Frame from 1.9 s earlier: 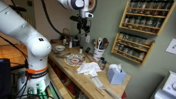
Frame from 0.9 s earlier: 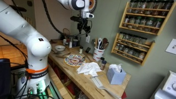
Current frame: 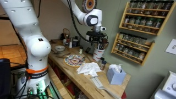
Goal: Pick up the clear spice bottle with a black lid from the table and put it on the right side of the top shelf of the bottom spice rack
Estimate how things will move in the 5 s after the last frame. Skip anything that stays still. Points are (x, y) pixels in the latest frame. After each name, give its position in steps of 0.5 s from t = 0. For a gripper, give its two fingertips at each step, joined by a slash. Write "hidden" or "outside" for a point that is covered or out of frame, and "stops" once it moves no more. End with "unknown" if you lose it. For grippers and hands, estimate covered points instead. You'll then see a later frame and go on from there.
clear spice bottle with black lid: (101, 62) (101, 62) (101, 62) (101, 62) (101, 62) (101, 62) (101, 62) (101, 62) (101, 62) (103, 57) (106, 52)
gripper: (100, 47)/(92, 45) (101, 51)/(94, 50) (102, 55)/(95, 53) (103, 55)/(96, 53) (103, 56)/(96, 54) (104, 58)/(97, 56) (106, 60)/(98, 58) (105, 61)/(99, 59) (104, 62)/(100, 61) (106, 58)/(102, 56) (108, 52)/(103, 50)

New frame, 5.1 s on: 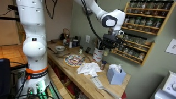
clear spice bottle with black lid: (107, 51) (118, 49) (125, 46) (131, 44) (137, 43) (143, 42) (145, 42) (147, 43) stops
gripper: (110, 51)/(105, 49) (122, 49)/(116, 46) (128, 45)/(122, 42) (132, 44)/(125, 42) (143, 39)/(137, 37) (149, 41)/(143, 38) (151, 40)/(146, 37) (152, 40)/(147, 37) (152, 42)/(147, 39) stops

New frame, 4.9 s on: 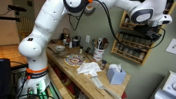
gripper: (152, 43)/(146, 40) (155, 42)/(145, 38) (155, 43)/(145, 38) (156, 43)/(145, 38) (155, 43)/(145, 39) (155, 44)/(145, 39) (153, 43)/(143, 38) (150, 44)/(141, 39) (148, 45)/(142, 41) (149, 44)/(143, 41) (151, 42)/(145, 39)

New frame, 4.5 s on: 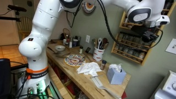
gripper: (149, 44)/(143, 41) (151, 42)/(145, 39) (152, 41)/(145, 38) (152, 40)/(145, 38) (152, 40)/(145, 39) (152, 41)/(145, 40) (153, 41)/(144, 40) (156, 40)/(143, 39) (154, 43)/(141, 41) (150, 47)/(143, 45) (148, 46)/(148, 46)

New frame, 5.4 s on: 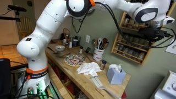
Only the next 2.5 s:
gripper: (150, 44)/(150, 44) (151, 43)/(151, 43) (151, 41)/(151, 41) (149, 39)/(149, 39) (141, 40)/(139, 40) (139, 34)/(130, 32)

